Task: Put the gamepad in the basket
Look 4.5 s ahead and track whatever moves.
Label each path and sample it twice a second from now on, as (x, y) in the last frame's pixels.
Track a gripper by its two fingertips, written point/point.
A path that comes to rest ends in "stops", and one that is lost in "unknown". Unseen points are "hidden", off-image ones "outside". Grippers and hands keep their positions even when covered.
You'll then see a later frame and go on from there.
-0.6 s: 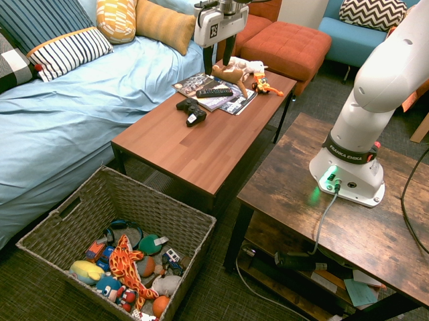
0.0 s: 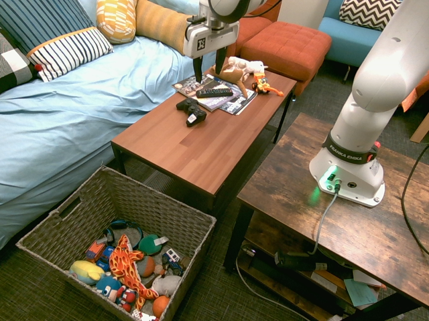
black gamepad: (192, 111) (192, 111) (192, 111) (192, 111) (191, 111) (191, 111) (180, 104) (144, 112) (123, 163) (123, 196)
robot gripper: (199, 82)/(217, 74) (194, 93)/(212, 85) (189, 104)/(207, 96) (186, 112)/(203, 105) (187, 114)/(201, 108) (187, 116)/(199, 111) (176, 110)/(188, 104) (139, 119)/(152, 110) (117, 171)/(129, 160) (117, 203)/(127, 192)

